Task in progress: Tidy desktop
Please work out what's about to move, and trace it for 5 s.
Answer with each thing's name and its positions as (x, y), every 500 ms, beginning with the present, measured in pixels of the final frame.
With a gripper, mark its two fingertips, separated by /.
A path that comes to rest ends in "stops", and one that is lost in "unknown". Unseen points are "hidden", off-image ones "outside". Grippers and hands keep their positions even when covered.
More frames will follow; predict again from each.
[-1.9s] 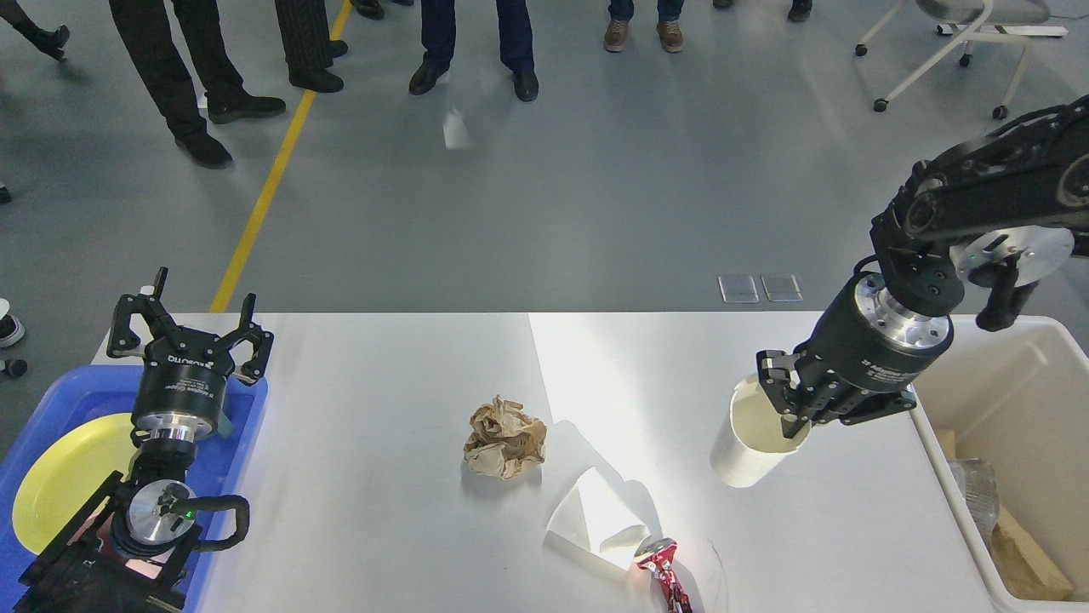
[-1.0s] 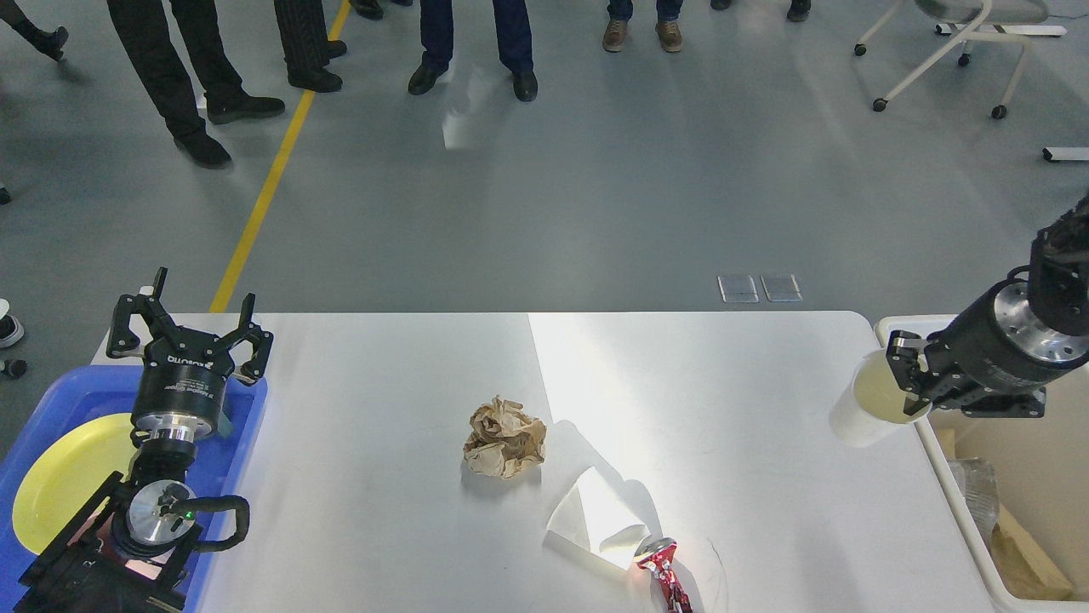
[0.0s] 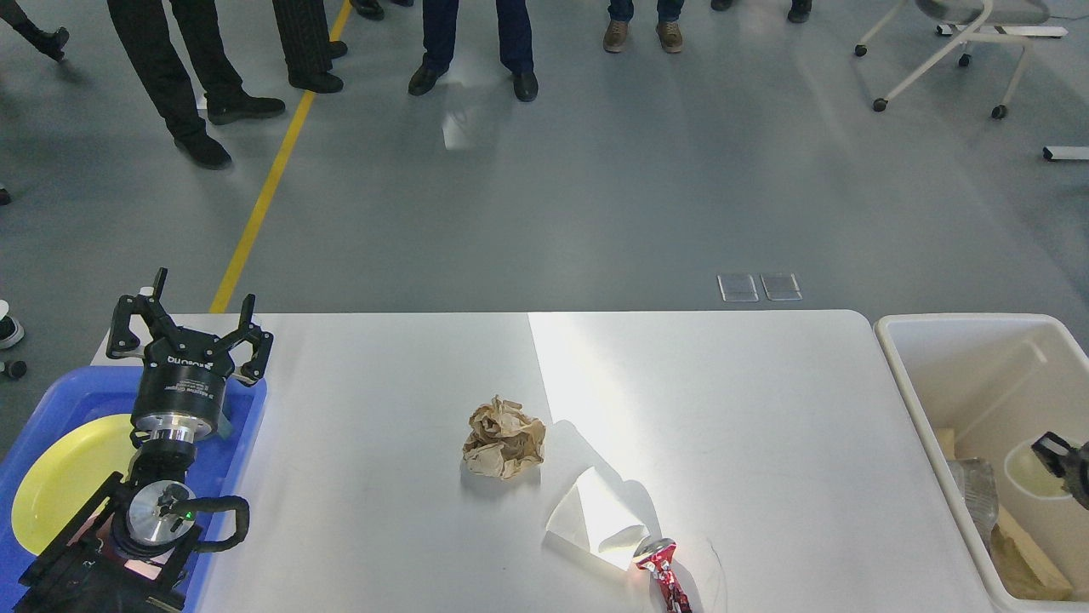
white paper cup: (1031, 473) (1021, 507) (1006, 510) (1001, 514) (983, 506) (983, 506) (983, 506) (983, 506) (983, 506) (983, 506) hidden
robot's right gripper: (1073, 484)/(1073, 484) (1059, 522)/(1059, 522) (1023, 492)/(1083, 552) (1027, 481)/(1087, 540) (996, 412)/(1072, 450) (868, 367)/(954, 374) (750, 368)/(843, 367) (735, 381)/(828, 378) (642, 351)/(721, 359) (511, 422)/(576, 418) (503, 426)/(561, 430)

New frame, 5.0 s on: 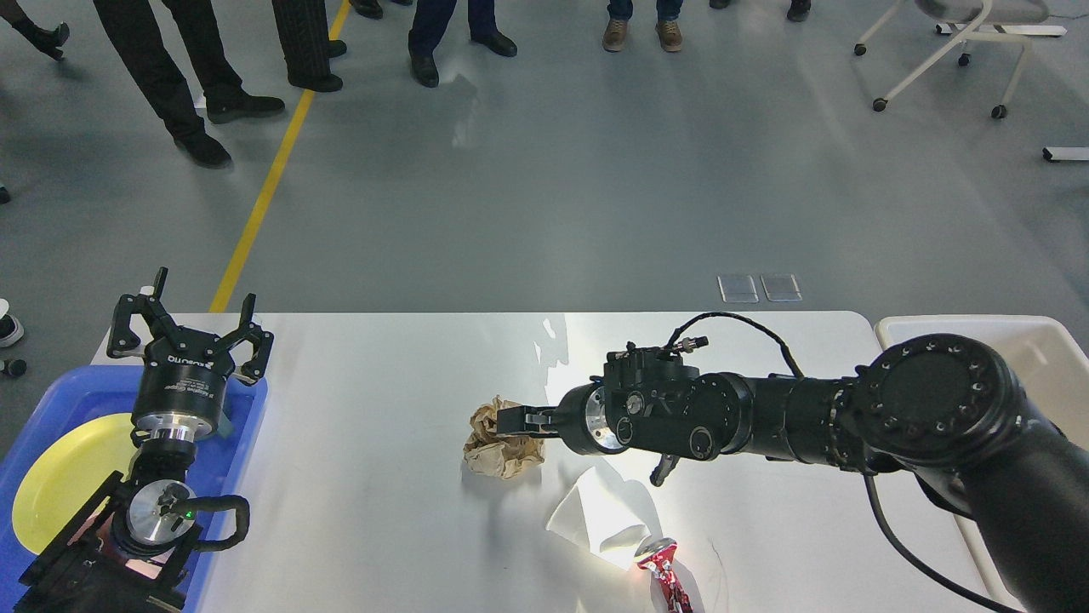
crumpled brown paper ball: (505, 439) (506, 440) (509, 441) (511, 440) (511, 434) (542, 422) (627, 415) (711, 409) (798, 416) (929, 410) (1027, 452)
robot's right gripper: (503, 426)/(562, 430) (505, 431)/(563, 435) (523, 438)/(565, 443) (544, 449)/(544, 449) (547, 443)/(547, 443) (570, 404)/(570, 404) (639, 358)/(639, 358) (758, 350)/(758, 350) (793, 374)/(793, 374) (948, 365)/(948, 365) (1082, 444)/(1082, 444)

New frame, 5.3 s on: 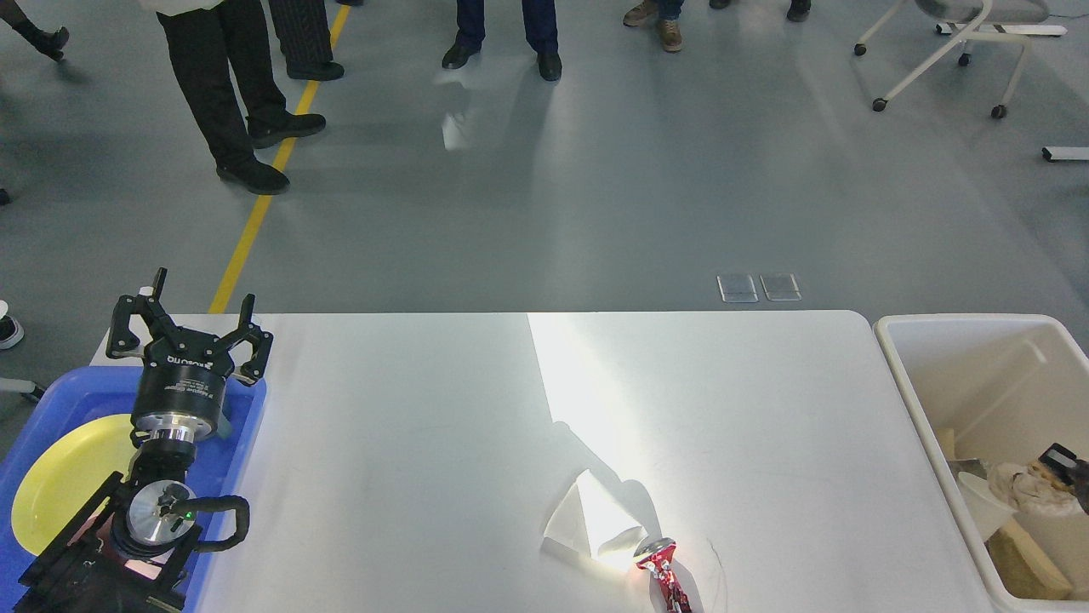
crumpled brown paper ball: (1033, 489) (1016, 509) (1013, 524) (1011, 538) (1009, 549) stops
robot's right gripper: (1083, 491)/(1083, 491) (1038, 518)/(1038, 518) (1025, 497)/outside (1029, 481)/outside (961, 408)/(1034, 443) (854, 382)/(936, 392) (769, 376)/(860, 380) (724, 362)/(816, 360) (730, 360)/(823, 357) (637, 425)/(710, 402) (572, 511)/(624, 469)

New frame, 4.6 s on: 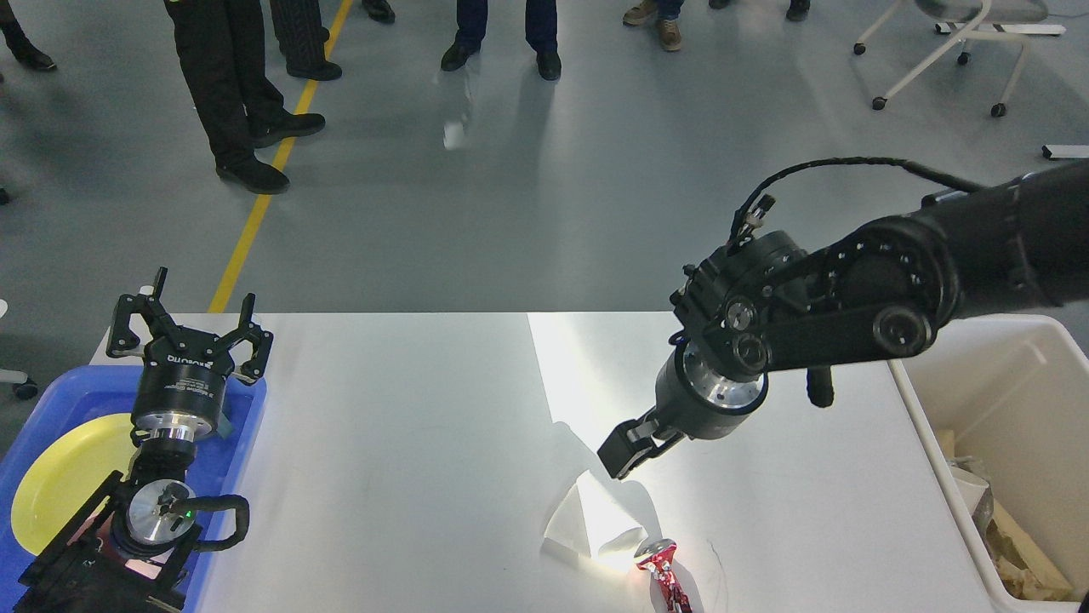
squashed white paper cup: (594, 519) (594, 519) (594, 519) (589, 526) (590, 526) (593, 522) (609, 490) (653, 432) (719, 413) (876, 405) (1029, 456)
robot's right gripper: (619, 462)/(683, 429) (565, 528)/(613, 482) (581, 537)/(623, 487) (583, 570)/(624, 520) (586, 553)/(612, 526) (604, 539)/(604, 539) (599, 520)/(599, 520) (647, 454)/(647, 454) (713, 421)/(713, 421) (874, 399)/(874, 399) (1053, 452)/(1053, 452)

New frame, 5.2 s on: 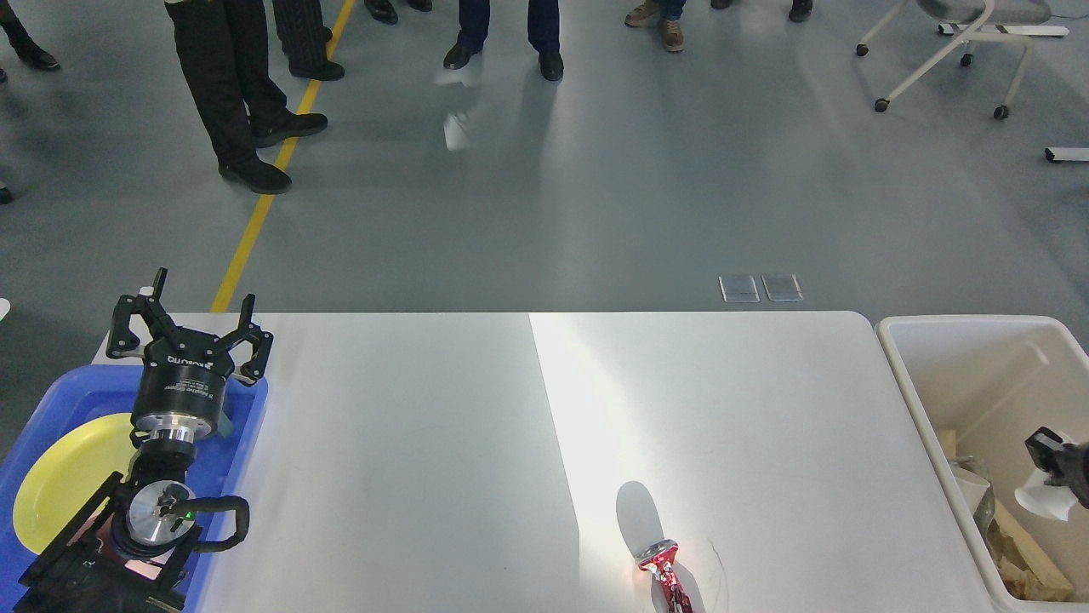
squashed white paper cup: (1048, 489) (1049, 496) (1047, 501) (1032, 519) (1024, 530) hidden hidden hidden hidden hidden hidden
robot's right gripper: (1058, 482)/(1058, 482) (1048, 516)/(1048, 516) (1014, 497)/(1067, 544) (1027, 482)/outside (1009, 456)/(1075, 507) (968, 415)/(1052, 438) (840, 399)/(926, 407) (770, 419)/(863, 421) (722, 454)/(811, 449) (670, 553)/(741, 533) (656, 607)/(716, 588)

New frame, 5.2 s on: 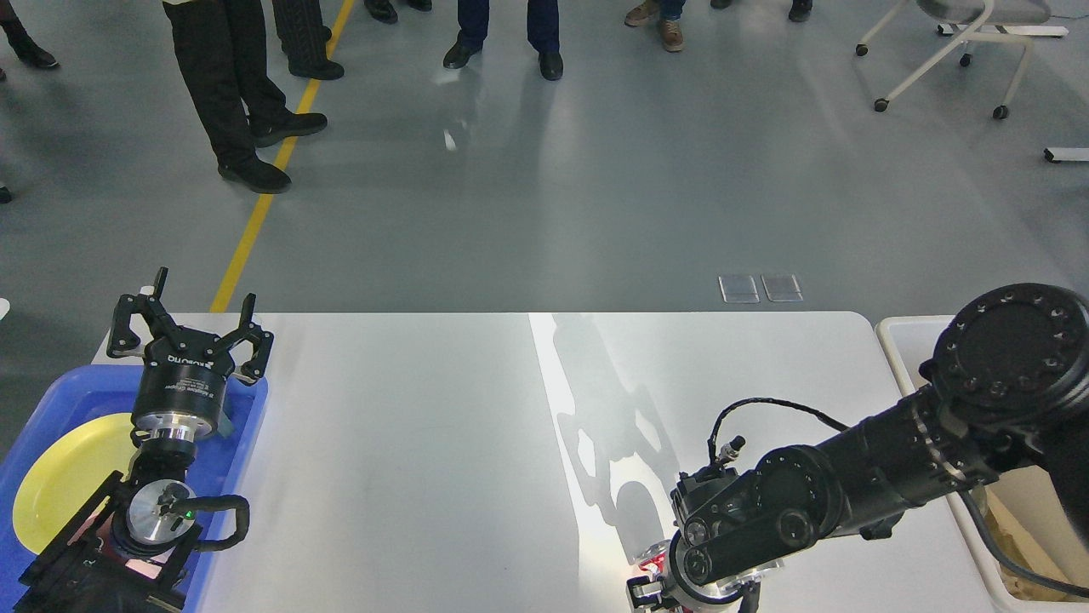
crushed red can: (670, 584) (670, 584) (670, 584) (683, 578) (696, 572) (719, 515) (782, 424) (867, 399) (972, 418) (1028, 463) (1038, 497)
robot's right gripper: (654, 604)/(712, 589) (665, 611)/(699, 603) outside/(694, 610) outside (688, 611)/(688, 611) (721, 526)/(721, 526) (790, 423)/(790, 423) (840, 412)/(840, 412) (992, 427)/(992, 427) (1042, 479)/(1042, 479) (1040, 510)/(1045, 513)

